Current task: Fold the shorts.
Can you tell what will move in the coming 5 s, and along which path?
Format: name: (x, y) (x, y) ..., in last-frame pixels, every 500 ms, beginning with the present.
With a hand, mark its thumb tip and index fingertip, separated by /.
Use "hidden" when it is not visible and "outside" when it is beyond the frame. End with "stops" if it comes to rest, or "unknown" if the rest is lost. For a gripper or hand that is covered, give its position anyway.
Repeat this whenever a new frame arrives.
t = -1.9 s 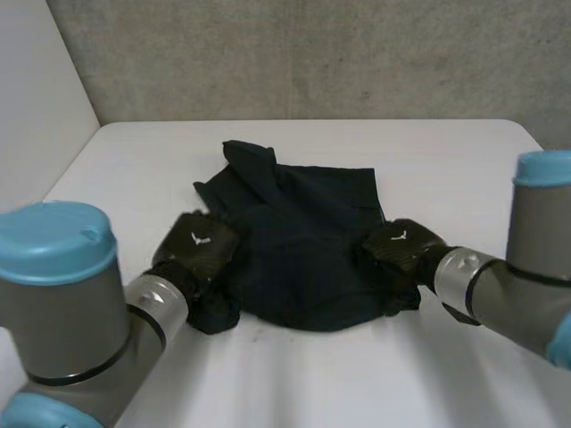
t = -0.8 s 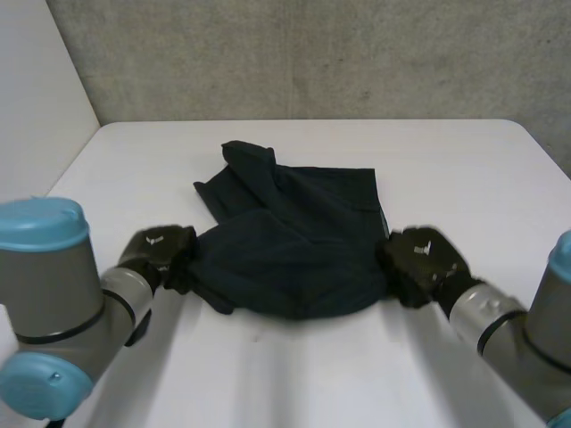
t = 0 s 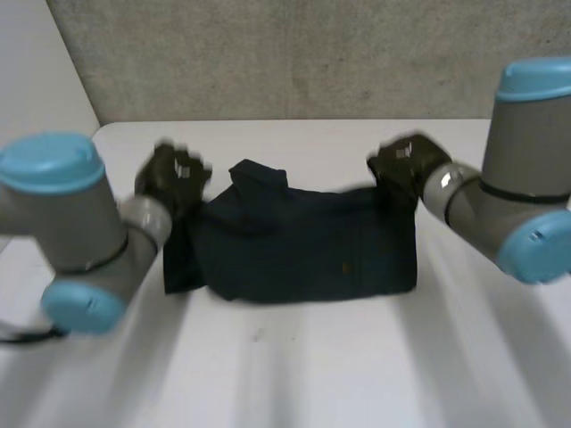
dark green shorts: (293, 241) (290, 31) (291, 194) (287, 299) (285, 294) (285, 294) (282, 282) (271, 288) stops
left robot hand: (194, 218)/(206, 192) (152, 27)/(155, 0) (178, 242)/(188, 213) (192, 343)/(211, 276) (188, 224)/(201, 178) (211, 232)/(224, 203) (188, 219)/(196, 193) (149, 223)/(163, 185) (153, 239)/(161, 210) (150, 240)/(160, 198) (146, 240)/(157, 200)
right robot hand: (390, 198)/(374, 177) (415, 36)/(409, 0) (408, 228)/(389, 200) (419, 355)/(395, 325) (414, 358)/(391, 325) (414, 358)/(390, 325) (414, 358)/(390, 325) (419, 357)/(395, 326) (418, 360)/(393, 331) stops

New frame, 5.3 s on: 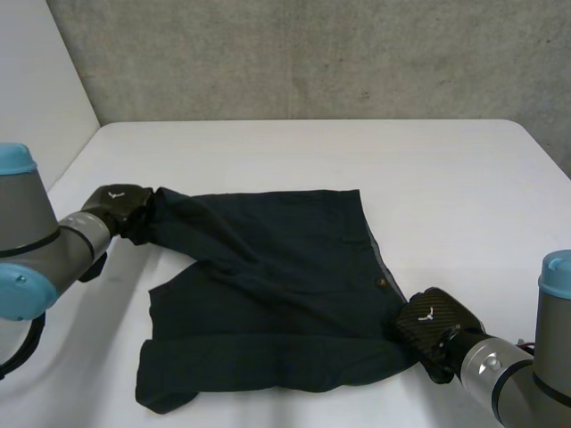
dark green shorts: (271, 292) (270, 299) (270, 300) (273, 303) (271, 302) (269, 303) (266, 299) (263, 295) (264, 294) (272, 292) (280, 285)
left robot hand: (143, 240)/(153, 213) (137, 254)/(149, 218) (163, 248)/(177, 223) (178, 252)/(197, 226) (157, 217)/(168, 203) (129, 263)/(140, 241) (158, 330)/(170, 300) (186, 397)/(200, 358) (196, 407)/(210, 373) (162, 374)/(181, 336) (139, 319)/(162, 279)
right robot hand: (419, 360)/(394, 331) (418, 362)/(392, 333) (417, 366)/(391, 335) (415, 368)/(388, 339) (415, 367)/(388, 337) (414, 369)/(387, 339) (408, 335)/(385, 301) (403, 300)/(382, 263) (399, 297)/(379, 259) (411, 307)/(387, 271) (415, 296)/(390, 262)

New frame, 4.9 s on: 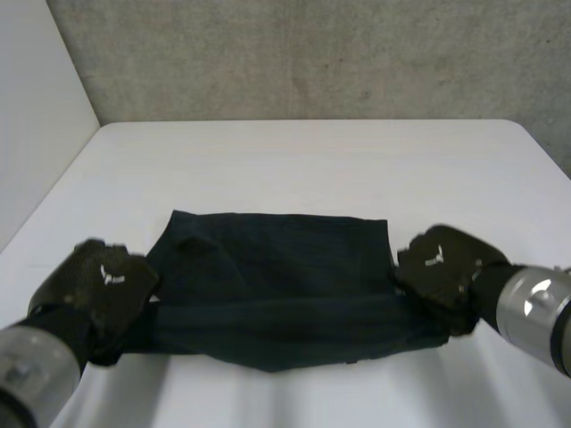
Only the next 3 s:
dark green shorts: (278, 291) (287, 260) (278, 254) (276, 253) (269, 251) (316, 269) (280, 285)
left robot hand: (127, 343)/(153, 299) (187, 223)/(198, 198) (203, 198)/(218, 145) (170, 254)/(187, 193) (148, 265)/(167, 202) (156, 249)/(181, 168) (177, 195)/(190, 106)
right robot hand: (423, 317)/(396, 281) (385, 214)/(368, 189) (368, 194)/(347, 147) (384, 278)/(360, 215) (393, 279)/(376, 245) (410, 210)/(392, 187) (239, 285)/(217, 252)

